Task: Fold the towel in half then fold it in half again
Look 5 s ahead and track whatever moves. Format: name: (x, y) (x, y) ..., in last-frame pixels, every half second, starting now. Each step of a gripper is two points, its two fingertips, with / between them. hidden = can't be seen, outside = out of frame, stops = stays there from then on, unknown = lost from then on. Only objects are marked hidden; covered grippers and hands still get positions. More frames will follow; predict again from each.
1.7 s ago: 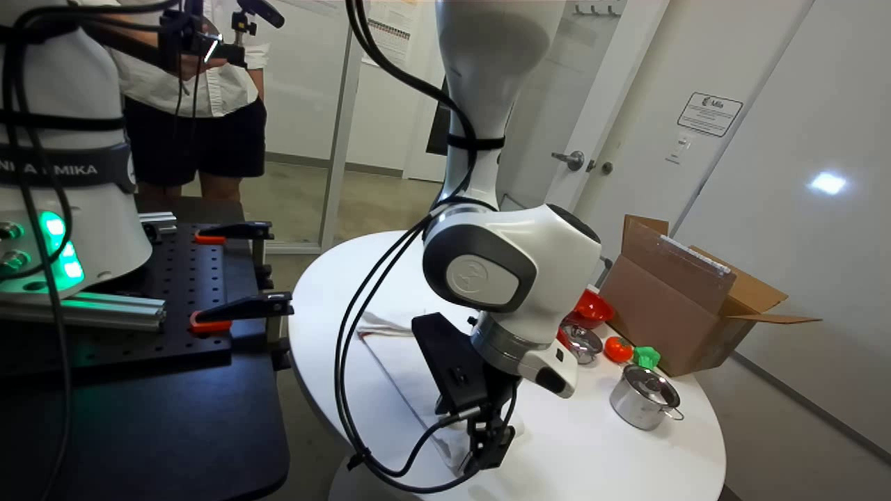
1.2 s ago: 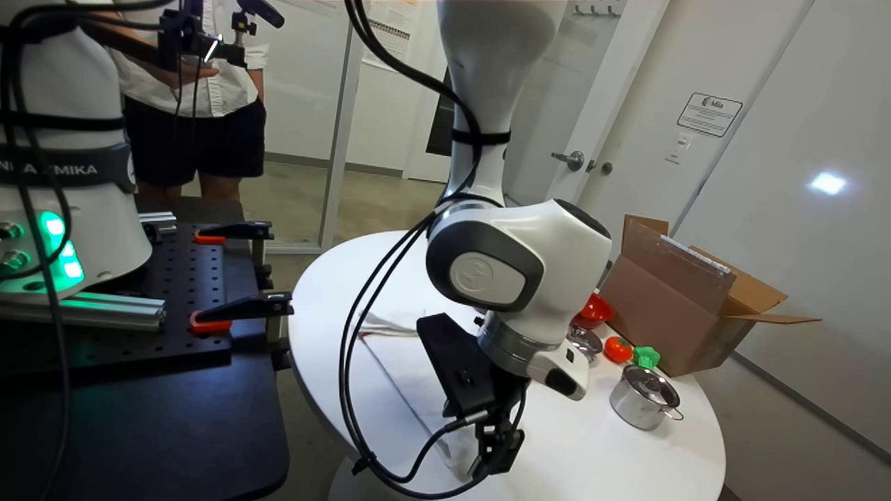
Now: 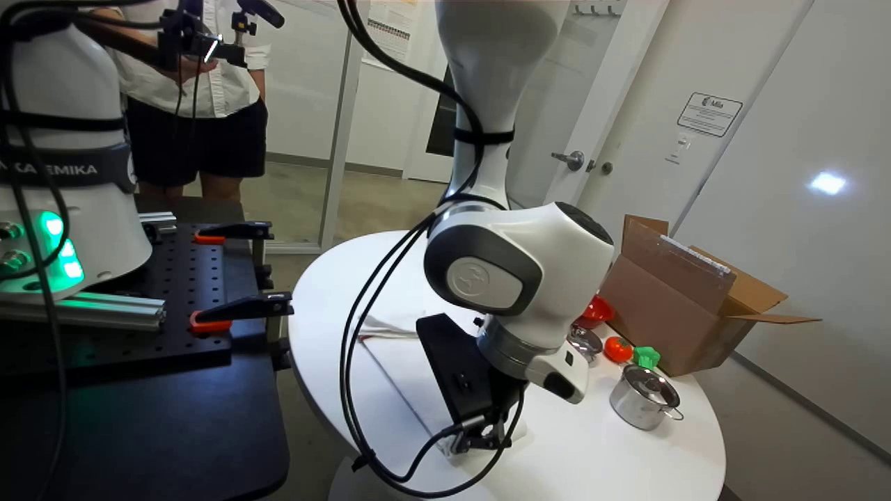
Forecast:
white towel with red stripes: (443, 385) (445, 372) (448, 358) (448, 347) (441, 342) (431, 345) (423, 347) (418, 341) stops
gripper: (459, 450)/(456, 442) (480, 422)/(477, 418) (501, 364)/(498, 361) (486, 324)/(483, 322) (446, 307)/(442, 305) (416, 313)/(413, 311) (399, 325)/(396, 323) (401, 302)/(392, 295) (410, 308)/(382, 289) (416, 342)/(386, 311) (416, 363)/(394, 327)

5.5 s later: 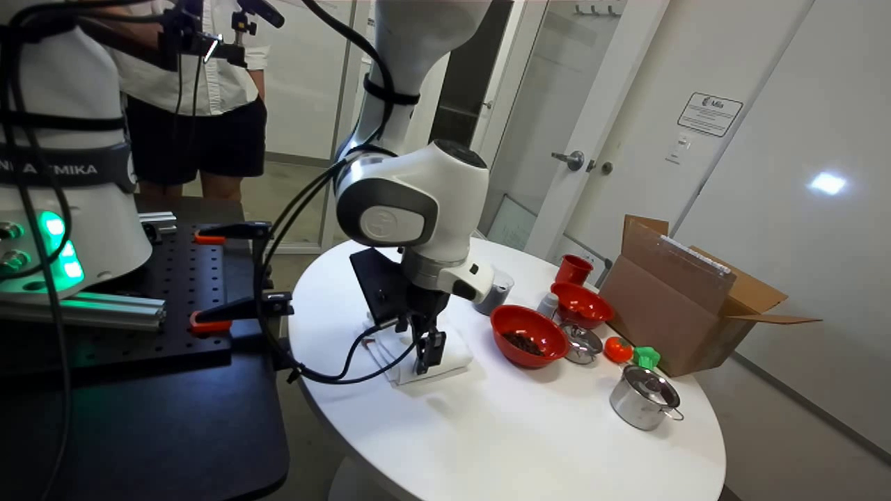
white towel with red stripes: (416, 342) (416, 342) (416, 342) (416, 342) (417, 343) (419, 347) (429, 354) (436, 357) (424, 354) (415, 355) (433, 364)
gripper: (420, 370)/(402, 332) (412, 379)/(396, 339) (404, 399)/(392, 355) (405, 402)/(394, 359) (403, 389)/(397, 367) (407, 379)/(406, 374) (434, 374)/(432, 371) (436, 346)/(434, 343) (413, 346)/(411, 343) (405, 347)/(403, 344) (429, 345)/(428, 342)

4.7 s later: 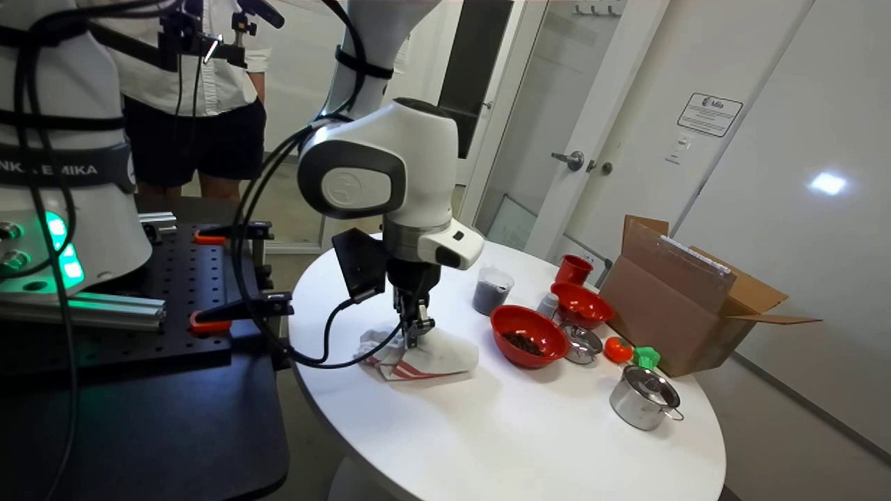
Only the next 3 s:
white towel with red stripes: (419, 355) (444, 373) (444, 399) stops
gripper: (412, 345)/(411, 342) (439, 349)/(436, 342) (441, 338)/(429, 313) (433, 340)/(421, 305) (433, 340)/(421, 305) (432, 348)/(423, 312) (432, 348)/(423, 312)

